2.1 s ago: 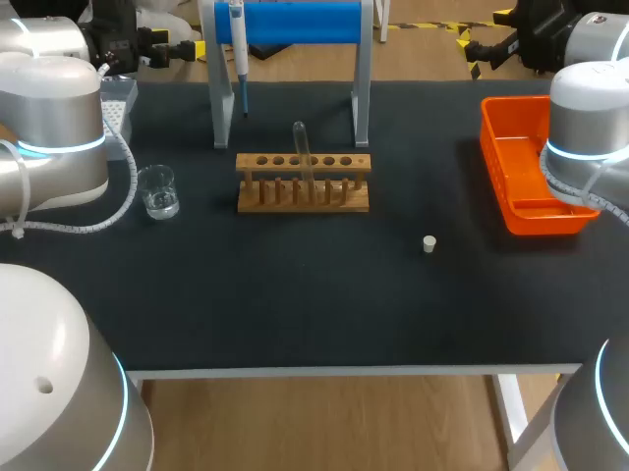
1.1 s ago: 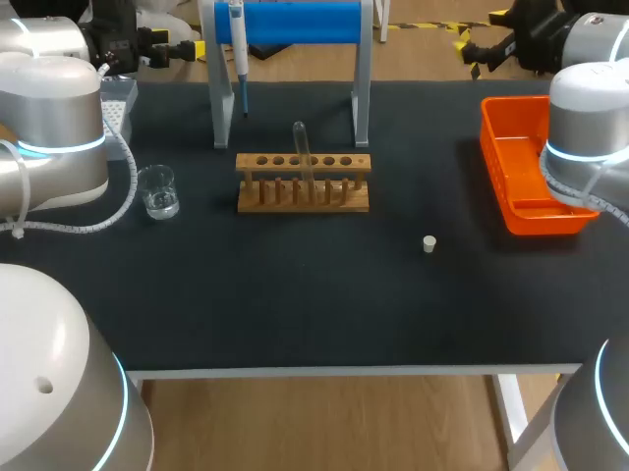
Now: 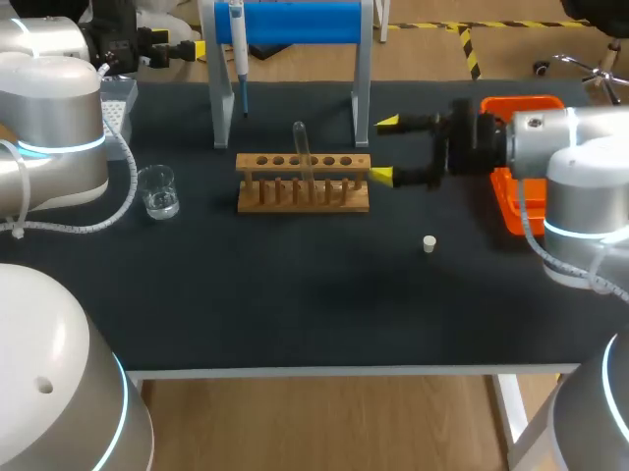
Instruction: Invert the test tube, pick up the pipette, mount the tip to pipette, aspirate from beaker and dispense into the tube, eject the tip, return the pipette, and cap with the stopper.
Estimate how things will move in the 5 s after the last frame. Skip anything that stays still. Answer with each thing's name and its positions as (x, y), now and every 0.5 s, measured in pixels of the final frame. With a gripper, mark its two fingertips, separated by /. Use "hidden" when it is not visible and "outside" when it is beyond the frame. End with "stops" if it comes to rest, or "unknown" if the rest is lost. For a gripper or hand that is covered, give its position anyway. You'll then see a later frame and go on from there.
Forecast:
robot's left gripper: (169, 34)/(201, 44) (169, 34)/(201, 44) (199, 56)/(228, 75) (230, 108)/(253, 137) (228, 127)/(251, 155) stops
robot's right gripper: (367, 171)/(372, 132) (358, 177)/(361, 137) (358, 177)/(362, 137) (358, 177)/(362, 137) (358, 177)/(362, 137) (358, 177)/(362, 137) (348, 175)/(352, 134) (317, 173)/(320, 133) (293, 164)/(295, 124) (288, 157)/(290, 134) (287, 149)/(288, 140)

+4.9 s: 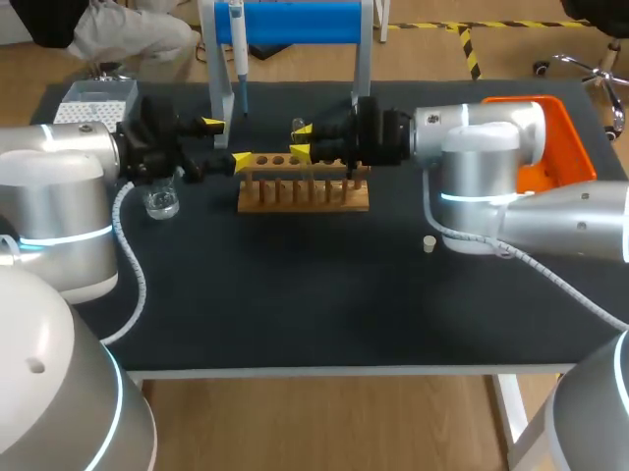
clear glass test tube: (306, 160) (307, 158) (309, 156) (309, 152) (309, 148) (310, 141) (310, 133) (318, 130) (331, 129) (340, 130) (343, 132)
robot's right gripper: (287, 149)/(288, 140) (290, 146)/(291, 138) (293, 143)/(295, 136) (294, 142)/(296, 134) (293, 136)/(295, 129) (294, 127)/(297, 120) (294, 119)/(297, 112) (295, 110)/(298, 103) (311, 104)/(314, 97) (326, 106)/(328, 99) (329, 101)/(332, 97)

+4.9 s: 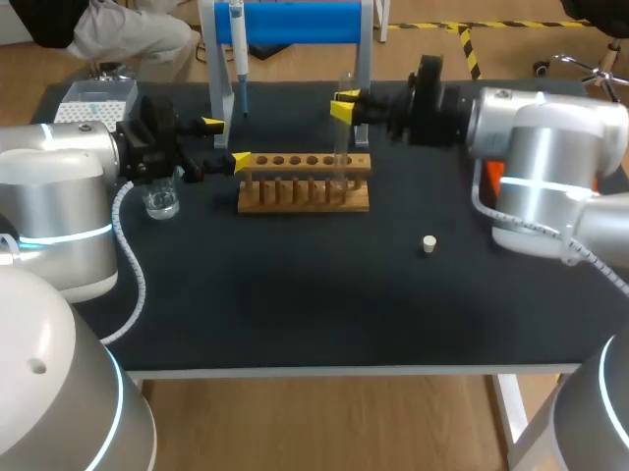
clear glass test tube: (342, 132) (349, 136) (349, 139) (354, 143) (357, 145) (356, 141) (358, 139) stops
robot's left gripper: (226, 127)/(249, 154) (226, 127)/(249, 154) (226, 127)/(249, 154) (226, 127)/(249, 154) (226, 127)/(249, 154) (226, 127)/(249, 154) (226, 127)/(249, 154) (226, 127)/(249, 154) (232, 117)/(253, 149) (252, 113)/(264, 162) (252, 111)/(255, 166)
robot's right gripper: (327, 106)/(330, 100) (331, 103)/(334, 102) (331, 104)/(335, 109) (337, 112)/(338, 118) (335, 114)/(336, 122) (334, 109)/(334, 118) (336, 109)/(336, 118) stops

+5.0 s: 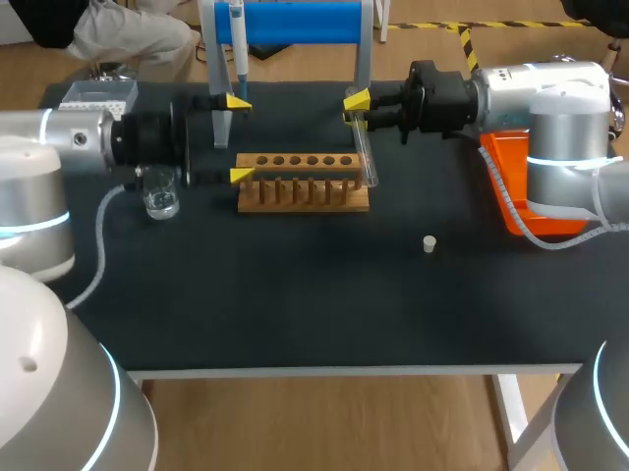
robot's left gripper: (252, 111)/(255, 166) (258, 110)/(265, 164) (259, 118)/(269, 168) (298, 131)/(296, 176) (347, 137)/(341, 178) (374, 139)/(367, 179) (378, 137)/(371, 178) (381, 143)/(376, 171) (380, 145)/(375, 170) (378, 153)/(376, 164) (380, 153)/(378, 162)

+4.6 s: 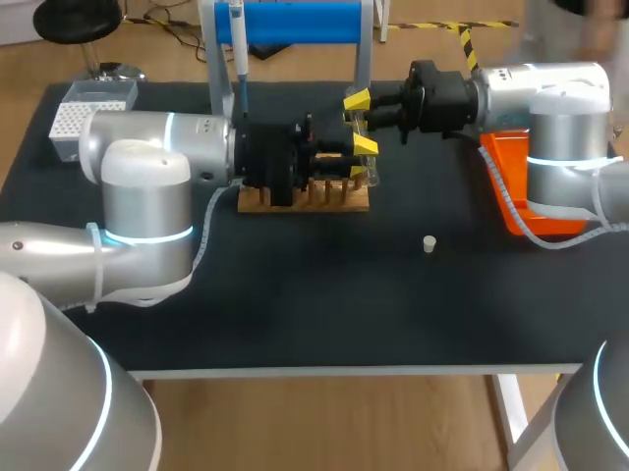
clear glass test tube: (363, 136) (363, 136) (364, 136) (364, 135) (364, 135) (364, 135) (364, 135) (364, 135) (364, 135) (362, 132) (358, 115)
robot's left gripper: (378, 154)/(376, 163) (380, 153)/(378, 162) (380, 153)/(378, 162) (380, 153)/(378, 162) (380, 153)/(378, 162) (380, 153)/(378, 162) (380, 153)/(378, 162) (380, 153)/(378, 162) (380, 153)/(378, 162) (375, 148)/(373, 158) (363, 107)/(363, 120)
robot's right gripper: (340, 107)/(340, 116) (341, 100)/(340, 123) (348, 91)/(345, 126) (381, 111)/(377, 121) (379, 122)/(379, 121) (385, 165)/(396, 146) (374, 184)/(389, 158) (361, 190)/(375, 161) stops

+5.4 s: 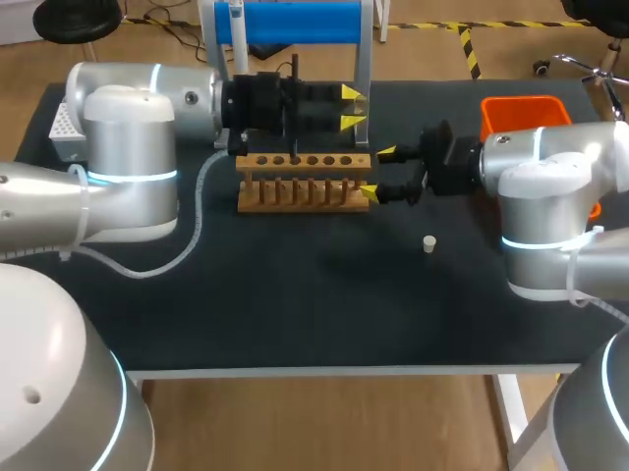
clear glass test tube: (361, 106) (354, 102) (341, 108) (334, 107) (329, 110) (322, 113) (316, 114) (316, 117) (316, 120) stops
robot's left gripper: (367, 102)/(366, 115) (367, 103)/(367, 116) (355, 82)/(356, 93) (347, 78)/(350, 87) (342, 83)/(345, 92) (330, 84)/(333, 92) (326, 86)/(328, 93) (326, 91)/(328, 99) (325, 99)/(327, 107) (324, 100)/(326, 108) (325, 108)/(327, 116)

